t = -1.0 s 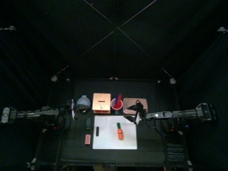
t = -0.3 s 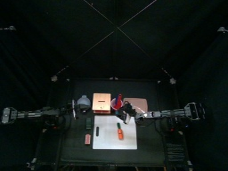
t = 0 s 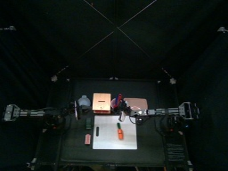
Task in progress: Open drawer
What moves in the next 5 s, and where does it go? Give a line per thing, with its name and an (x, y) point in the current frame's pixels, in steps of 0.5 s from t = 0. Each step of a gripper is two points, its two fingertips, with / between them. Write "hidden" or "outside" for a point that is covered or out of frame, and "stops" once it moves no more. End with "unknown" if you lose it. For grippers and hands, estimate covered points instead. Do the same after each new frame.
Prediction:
wooden drawer with red front: (102, 106) (102, 106) (102, 106) (102, 106) (102, 106) (102, 106) (102, 106) (102, 106) (102, 108) (102, 113) (102, 115)
left gripper: (92, 107)/(92, 108) (95, 111)/(95, 113) (98, 114)/(98, 115) (102, 114)/(101, 115) (101, 114)/(101, 115) (102, 113)/(102, 115) (103, 113)/(103, 114) (103, 113)/(103, 114) (103, 115)/(103, 116) (104, 120)/(104, 121) (105, 122)/(105, 123)
right gripper: (114, 109)/(112, 114) (107, 106)/(106, 109) (103, 106)/(103, 108) stops

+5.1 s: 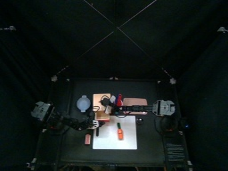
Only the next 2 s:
left gripper: (105, 122)/(105, 124) (105, 123)/(105, 124) (105, 123)/(105, 124) (104, 124)/(104, 125) (97, 125)/(97, 126)

